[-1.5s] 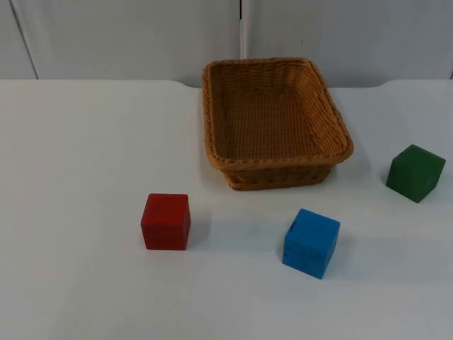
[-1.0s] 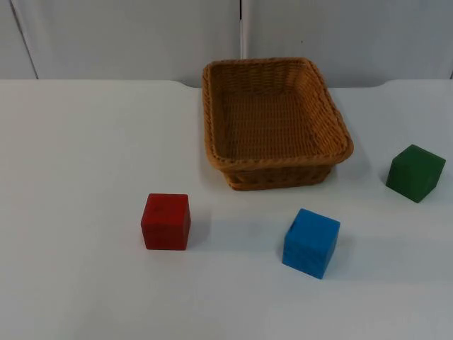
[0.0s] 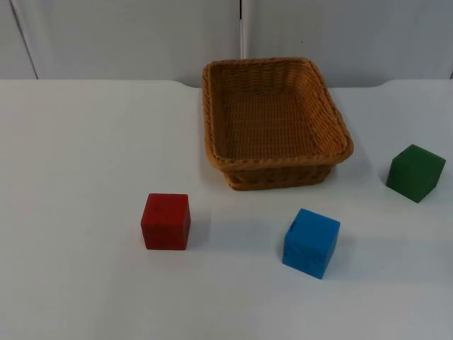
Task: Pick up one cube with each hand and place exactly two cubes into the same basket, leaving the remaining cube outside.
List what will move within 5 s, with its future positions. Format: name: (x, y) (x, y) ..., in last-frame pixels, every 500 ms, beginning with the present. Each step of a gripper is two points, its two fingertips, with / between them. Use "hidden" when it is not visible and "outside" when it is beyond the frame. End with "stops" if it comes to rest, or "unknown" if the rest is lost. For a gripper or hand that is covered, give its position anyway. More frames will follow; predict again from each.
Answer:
robot's left gripper: outside outside outside outside outside outside/(22, 110) outside/(65, 109) (51, 140)/(117, 143) (82, 164)/(143, 169) (110, 186)/(168, 194) (117, 198)/(174, 207)
robot's right gripper: outside outside outside outside outside outside (424, 118)/outside (330, 188)/(378, 155) (321, 215)/(365, 179) (304, 232)/(345, 195) (287, 265)/(324, 223)

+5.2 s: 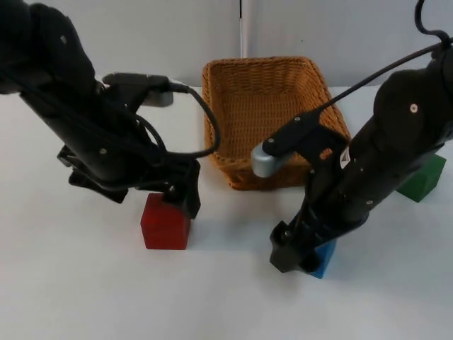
red cube: (166, 222) (164, 222) (163, 223) (162, 224) (163, 189) (150, 116) (146, 105) (147, 98) (162, 87) (190, 75) (211, 80)
blue cube: (311, 243) (313, 242) (315, 242) (316, 242) (323, 203) (335, 127) (341, 116) (369, 100) (352, 83) (324, 67) (314, 64)
robot's left gripper: (131, 200)/(187, 211) (137, 225)/(192, 236) (141, 226)/(190, 235) (152, 234)/(183, 237) (154, 195)/(186, 198) (142, 122)/(176, 123) (139, 117)/(175, 118) (140, 111)/(175, 112) (149, 93)/(184, 93) (183, 92)/(217, 94) (211, 78)/(242, 82)
robot's right gripper: (283, 261)/(320, 219) (278, 254)/(315, 213) (286, 245)/(308, 222) (287, 244)/(308, 222) (293, 197)/(316, 175) (305, 117)/(332, 95) (308, 111)/(335, 89) (335, 95)/(364, 79) (326, 73)/(356, 59) (284, 57)/(311, 46) (281, 60)/(307, 51)

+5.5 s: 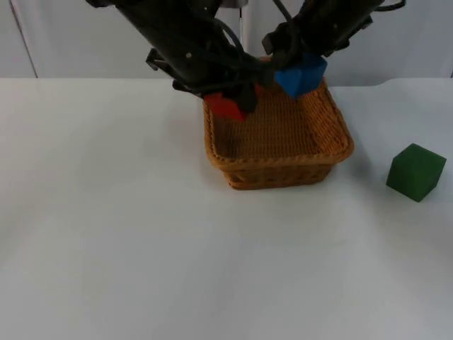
red cube: (231, 96) (244, 119) (246, 127) (249, 135) (251, 141) stops
blue cube: (300, 73) (291, 58) (285, 72) (280, 85) (275, 96) stops
robot's left gripper: (225, 100)/(253, 105) (239, 119)/(265, 127) (241, 132)/(266, 140) (238, 131)/(269, 141) (238, 116)/(273, 127) (241, 59)/(279, 69) (238, 37)/(278, 46) (226, 8)/(269, 17) outside outside outside/(208, 10)
robot's right gripper: (277, 65)/(301, 59) (270, 49)/(294, 43) (269, 75)/(292, 68) (269, 78)/(293, 71) (265, 43)/(303, 34) outside outside outside outside outside outside

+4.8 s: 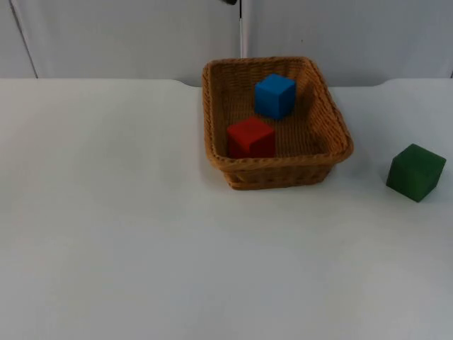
robot's left gripper: outside (113, 4)/(168, 19) outside/(104, 0) outside outside outside outside outside outside outside outside

